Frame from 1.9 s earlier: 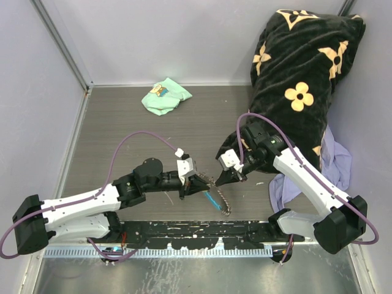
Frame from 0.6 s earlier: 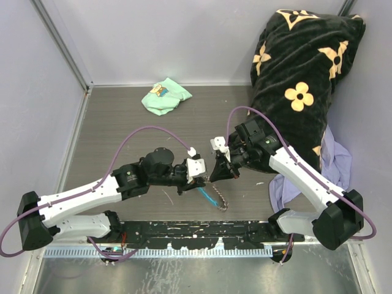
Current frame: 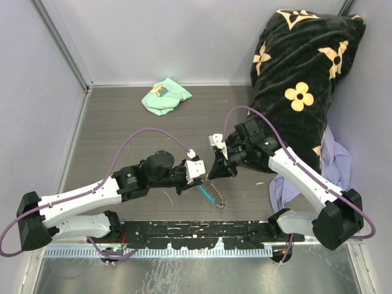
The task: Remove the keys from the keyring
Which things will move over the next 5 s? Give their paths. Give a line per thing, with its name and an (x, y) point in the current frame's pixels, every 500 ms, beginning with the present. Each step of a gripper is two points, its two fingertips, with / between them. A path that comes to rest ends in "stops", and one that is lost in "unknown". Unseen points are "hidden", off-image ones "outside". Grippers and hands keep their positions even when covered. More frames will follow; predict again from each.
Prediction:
robot's right gripper: (209, 176)/(209, 176) (208, 175)/(208, 175) (207, 176)/(207, 176) (205, 179)/(205, 179) (204, 179)/(204, 179) (203, 181)/(203, 181) (201, 183)/(201, 183) (201, 180)/(201, 180) (201, 177)/(201, 177) (203, 174)/(203, 174) (204, 174)/(204, 174)

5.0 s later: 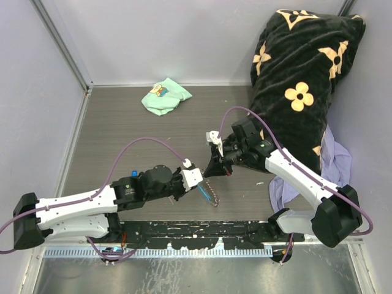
large keyring with blue grip: (206, 186) (206, 189) (209, 194) (211, 195) (210, 195) (209, 196) (208, 197) (207, 197) (206, 197) (205, 196) (202, 196)
key with yellow tag: hidden (203, 186) (207, 192) (208, 194) (207, 194) hidden hidden hidden hidden (200, 194) (201, 194)
robot's left gripper: (196, 182)/(197, 186) (189, 183)/(193, 194) (201, 184)/(204, 192) (205, 186)/(206, 190) (206, 185)/(208, 189) (208, 187)/(208, 188) (206, 187)/(207, 188) (202, 187)/(202, 188) stops
robot's right gripper: (204, 174)/(204, 174) (208, 182)/(208, 182) (210, 186)/(210, 186) (210, 186)/(210, 186) (210, 186)/(210, 186) (211, 186)/(211, 186) (211, 188)/(210, 184) (213, 190)/(208, 182) (210, 187)/(207, 180) (209, 188)/(209, 187) (207, 189)/(206, 188)

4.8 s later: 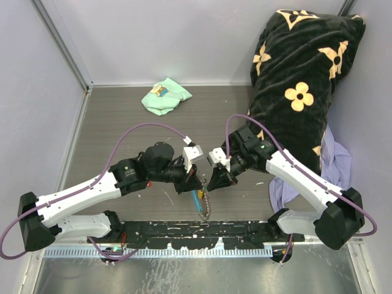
large keyring with blue grip: (202, 196) (204, 197) (205, 197) (205, 198) (206, 195) (209, 188) (209, 185) stops
key with yellow tag: (201, 194) (201, 195) (202, 195) (202, 195) (204, 191) (206, 184) (207, 180) stops
robot's left gripper: (202, 186)/(202, 187) (202, 187)/(203, 188) (203, 188)/(203, 189) (203, 188)/(203, 189) (195, 180)/(199, 189) (195, 173)/(199, 182) (192, 170)/(196, 174) (203, 167)/(207, 170) (202, 171)/(206, 174) (206, 172)/(207, 173) (205, 173)/(205, 174)
robot's right gripper: (208, 189)/(207, 189) (206, 189)/(204, 184) (205, 189)/(204, 186) (204, 189)/(204, 189) (206, 186)/(206, 186) (207, 179)/(207, 179) (210, 173)/(210, 173) stops

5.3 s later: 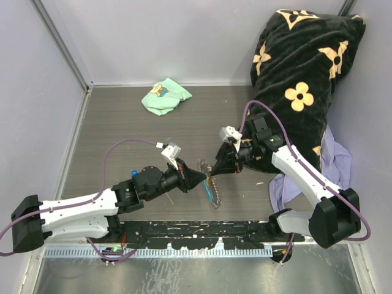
large keyring with blue grip: (209, 183) (209, 183) (209, 183) (209, 184) (209, 184) (209, 185) (210, 184) (209, 184) (207, 189) (207, 192) (208, 193)
key with yellow tag: (208, 181) (206, 179) (210, 182) (209, 181) (209, 182) (208, 181) (208, 181) (207, 184) (205, 188) stops
robot's left gripper: (205, 175)/(205, 175) (199, 177)/(202, 179) (197, 170)/(202, 177) (203, 167)/(206, 171) (207, 170)/(209, 173) (207, 172)/(209, 174) (210, 173)/(210, 174) (209, 175)/(209, 176) (207, 181)/(207, 182) (207, 183)/(207, 184) (205, 176)/(208, 182)
robot's right gripper: (210, 173)/(210, 173) (210, 172)/(210, 172) (210, 173)/(210, 173) (210, 174)/(210, 174) (210, 174)/(210, 174) (210, 174)/(210, 174) (211, 173)/(211, 173) (210, 175)/(210, 175) (208, 183)/(208, 182) stops

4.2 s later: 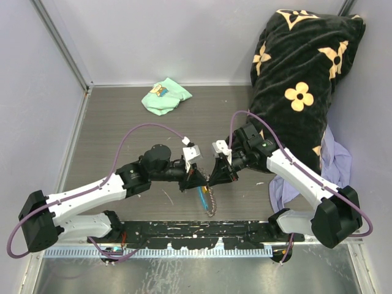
robot's left gripper: (207, 183)/(207, 183) (207, 182)/(208, 184) (200, 171)/(204, 180) (203, 172)/(206, 177) (197, 175)/(200, 179) (197, 179)/(199, 179) (203, 182)/(205, 182) (206, 183)/(208, 183) (208, 182)/(209, 182) (204, 183)/(205, 183) (203, 183)/(204, 183)

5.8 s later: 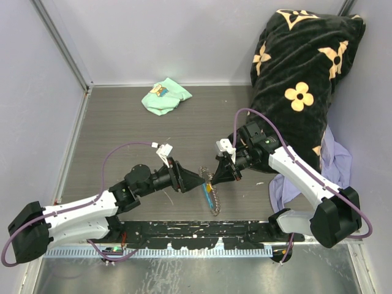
key with yellow tag: (209, 188) (208, 188) (208, 188) (208, 190) (208, 188) (209, 188) (209, 189) (210, 189) (210, 190) (207, 194) (205, 196)
robot's left gripper: (199, 176)/(204, 179) (205, 177)/(209, 179) (207, 179)/(210, 181) (208, 181)/(208, 181) (209, 182)/(209, 183) (207, 181)/(209, 184) (208, 179)/(210, 183) (209, 180)/(210, 182) (209, 182)/(210, 183) (206, 188)/(206, 189) (206, 189)/(206, 189)

